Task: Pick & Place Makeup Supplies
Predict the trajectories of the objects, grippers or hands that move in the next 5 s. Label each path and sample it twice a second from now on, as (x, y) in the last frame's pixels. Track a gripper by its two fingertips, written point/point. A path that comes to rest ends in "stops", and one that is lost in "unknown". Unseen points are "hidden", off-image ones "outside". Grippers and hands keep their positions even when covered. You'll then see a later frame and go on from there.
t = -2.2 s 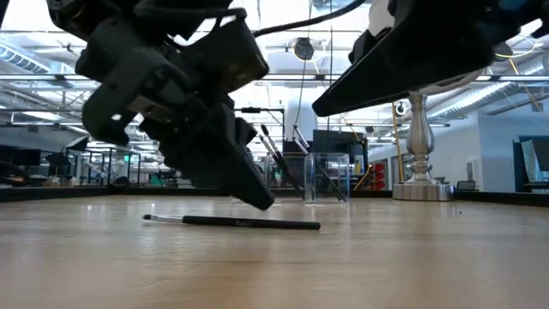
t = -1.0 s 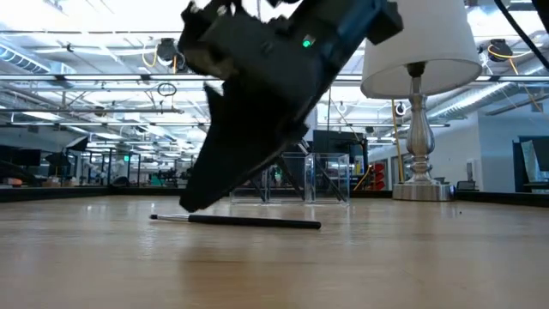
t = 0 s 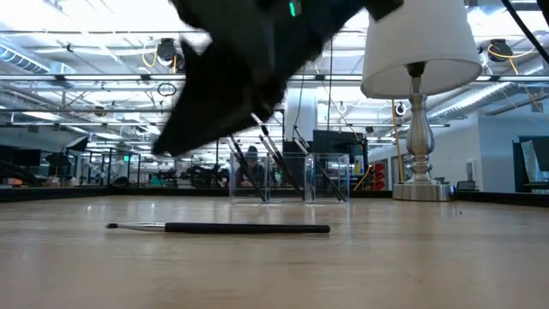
thin black makeup brush with flat tip: (220, 228) (216, 232) (215, 232) (216, 229) (217, 228) (241, 226) (256, 225) (285, 229) (336, 236) (367, 233) (379, 229)
robot's right gripper: (149, 139)/(168, 145) (131, 167)/(154, 175) (183, 253)/(195, 242) (228, 298)/(230, 291) (231, 293)/(231, 293) (194, 218)/(194, 218) (209, 223)/(209, 223) outside outside (335, 234)/(335, 234) (333, 219)/(330, 219)

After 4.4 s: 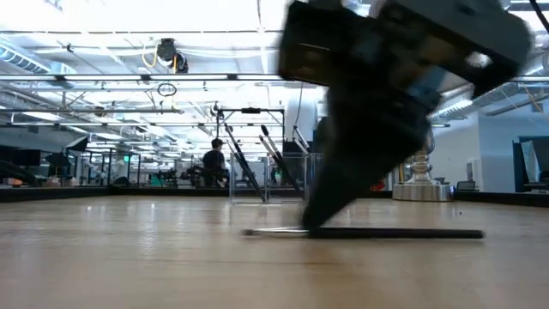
thin black makeup brush with flat tip: (365, 233) (376, 230) (385, 228) (387, 228) (387, 228) (387, 228) (383, 228) (377, 221) (361, 220) (340, 227) (319, 233)
robot's right gripper: (342, 264)/(342, 264) (334, 220)/(331, 220) (323, 209)/(318, 210) (291, 174)/(285, 182) (284, 218)/(280, 218) (318, 263)/(311, 255) outside (298, 262)/(298, 262) (220, 114)/(220, 114) (178, 6)/(178, 6) (204, 12)/(204, 19)

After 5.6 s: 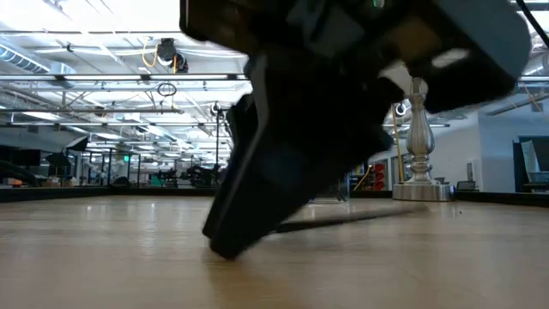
thin black makeup brush with flat tip: (319, 223) (333, 229) (333, 229) (343, 230) (342, 229) (334, 226) (326, 205) (300, 136) (273, 43) (261, 19) (273, 84)
robot's right gripper: (198, 228)/(198, 222) (188, 206)/(190, 202) (203, 188)/(210, 185) (249, 242)/(252, 233) (278, 267)/(277, 260) outside (236, 198)/(236, 198) (201, 87)/(201, 87) outside outside (269, 49)/(269, 49)

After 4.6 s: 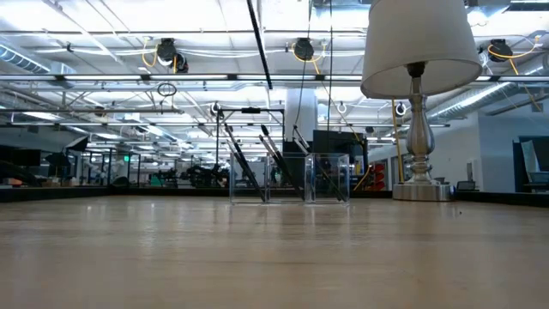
thin black makeup brush with flat tip: (255, 26) (278, 99) (298, 147) (303, 158) (297, 158) (280, 164) stops
robot's right gripper: outside (277, 58)/(277, 58) (297, 100)/(297, 100) (303, 115)/(303, 115) (299, 106)/(301, 108) (285, 21)/(286, 31) (372, 31)/(372, 31) (421, 66)/(420, 66) (418, 79)/(418, 79) stops

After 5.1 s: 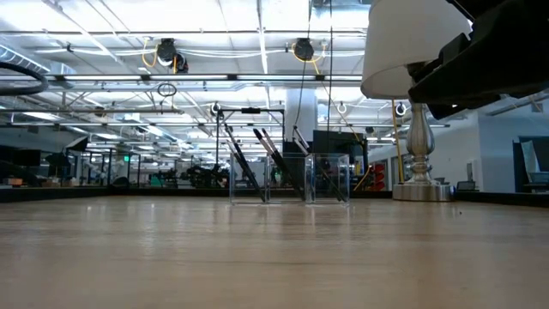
black makeup brush with fluffy tip: hidden hidden (91, 197) (150, 224) (157, 225) (172, 224) (175, 223) (175, 223) (175, 223) (178, 223) (190, 214)
robot's left gripper: outside outside (86, 217)/(86, 216) (171, 260)/(171, 260) (207, 227)/(207, 226) (220, 208)/(220, 207) (184, 195)/(183, 195) (236, 169)/(227, 164) (272, 217)/(269, 228) (275, 226)/(273, 234) (262, 263)/(262, 264)
robot's right gripper: (415, 77)/(415, 77) (415, 77)/(415, 77) (415, 77)/(415, 77) (415, 79)/(415, 79) (415, 78)/(415, 78) (416, 80)/(416, 80) (416, 80)/(416, 80) (409, 83)/(409, 83) (414, 97)/(414, 97) (416, 102)/(416, 102) (416, 101)/(416, 101)

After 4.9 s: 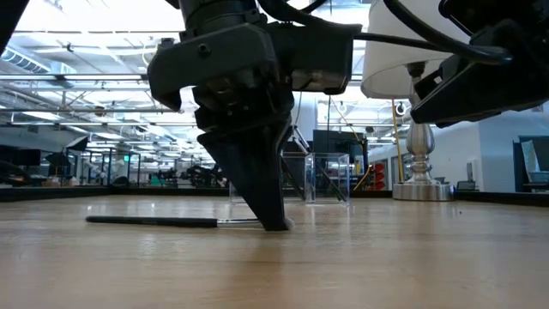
black makeup brush with fluffy tip: (189, 222) (197, 179) (204, 145) hidden hidden (214, 22) (229, 67) (239, 119) (244, 151) (249, 159) (250, 158)
robot's left gripper: (263, 262)/(262, 264) (263, 231)/(263, 231) (296, 80)/(296, 80) outside outside outside (214, 14)/(214, 14) (227, 70)/(227, 70) (229, 111)/(229, 111) (231, 123)/(231, 123) (230, 100)/(236, 95)
robot's right gripper: (416, 101)/(416, 101) (416, 101)/(416, 101) (415, 99)/(415, 99) (413, 94)/(413, 94) (414, 97)/(414, 97) (411, 95)/(411, 95) (400, 98)/(400, 98) stops

